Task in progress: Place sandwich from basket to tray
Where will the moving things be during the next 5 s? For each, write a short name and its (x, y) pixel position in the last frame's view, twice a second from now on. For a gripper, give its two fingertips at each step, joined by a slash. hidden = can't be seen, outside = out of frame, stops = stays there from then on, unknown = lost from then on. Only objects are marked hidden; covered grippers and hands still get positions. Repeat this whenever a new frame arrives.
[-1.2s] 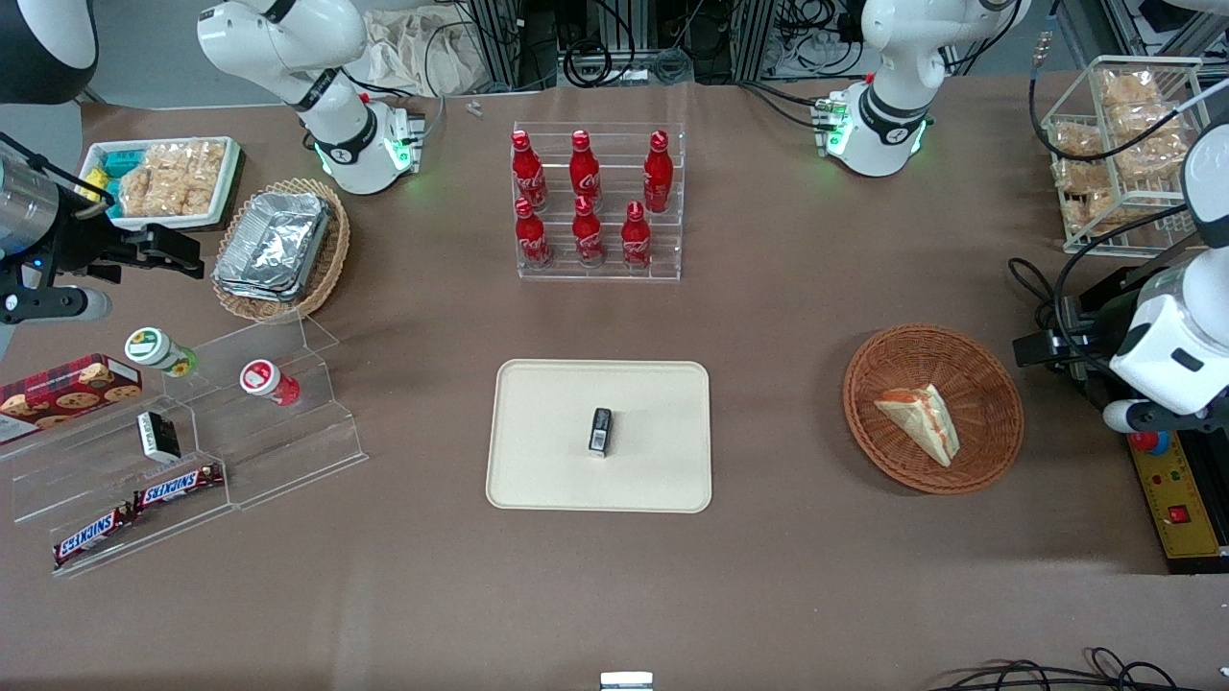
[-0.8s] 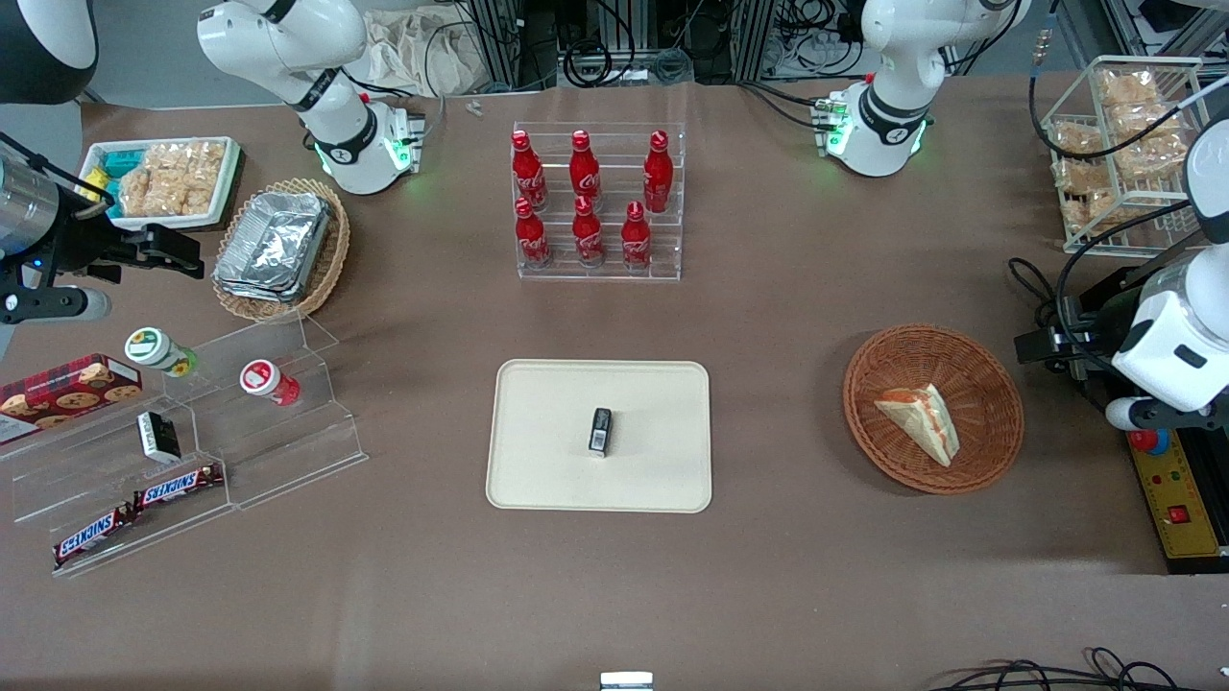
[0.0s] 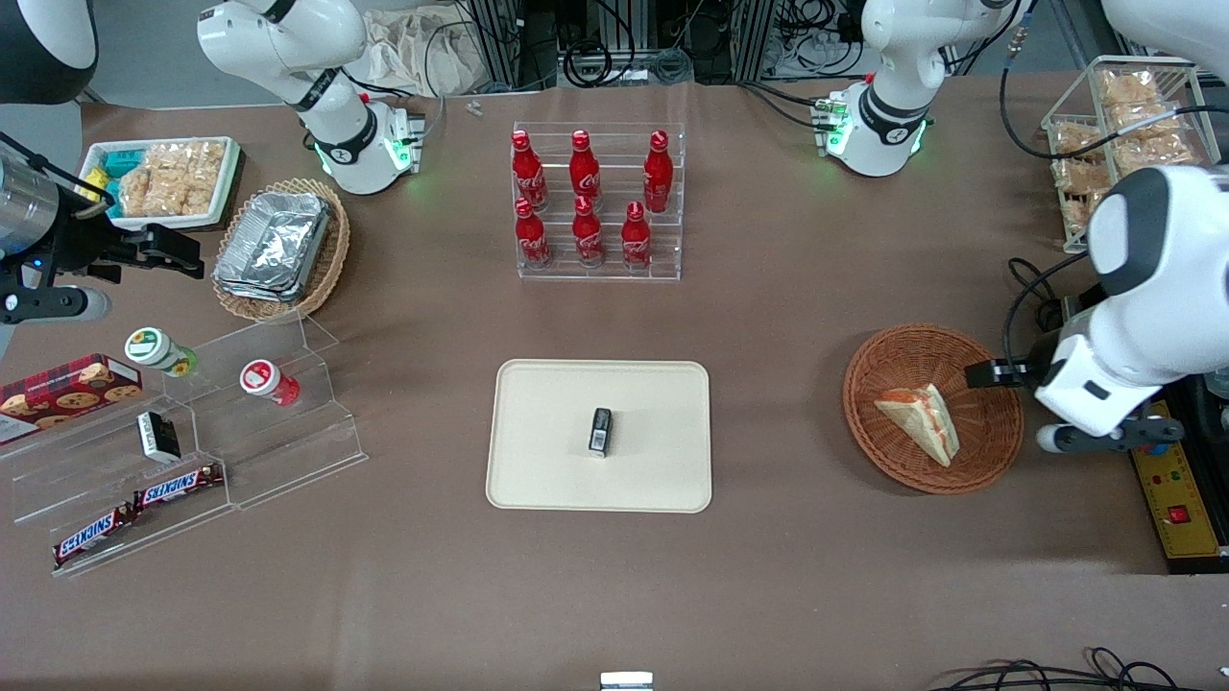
wrapped triangular sandwich: (922, 420) (922, 420) (922, 420) (922, 420) (926, 414) (938, 401) (906, 390) (808, 397) (730, 416) (704, 423) (684, 428)
gripper: (973, 391)/(1040, 384) (933, 402)/(989, 387) (922, 423)/(964, 395) (910, 424)/(948, 395) (919, 415)/(932, 404) (945, 395)/(954, 389) (921, 386)/(936, 380) (801, 373)/(818, 372) (704, 400)/(719, 402) (680, 414)/(694, 417) (673, 413)/(704, 420)

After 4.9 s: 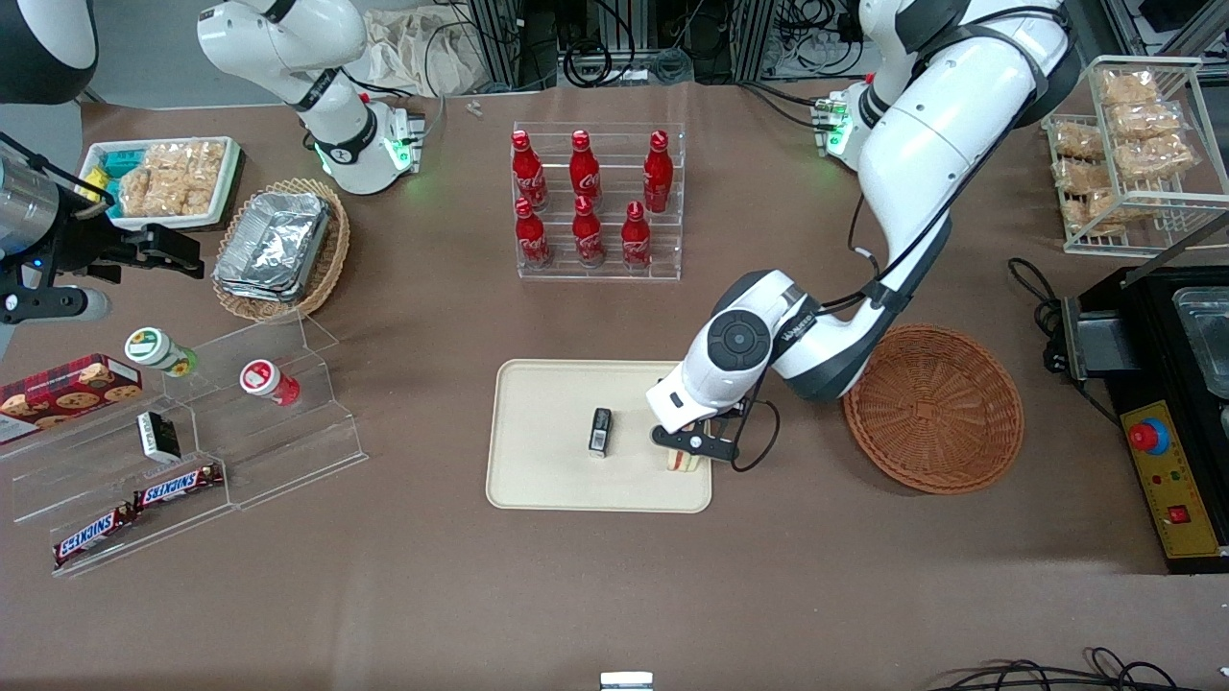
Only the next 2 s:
gripper: (677, 414)/(700, 419) (671, 415)/(725, 420) (752, 386)/(815, 389) (873, 369)/(946, 373) unknown

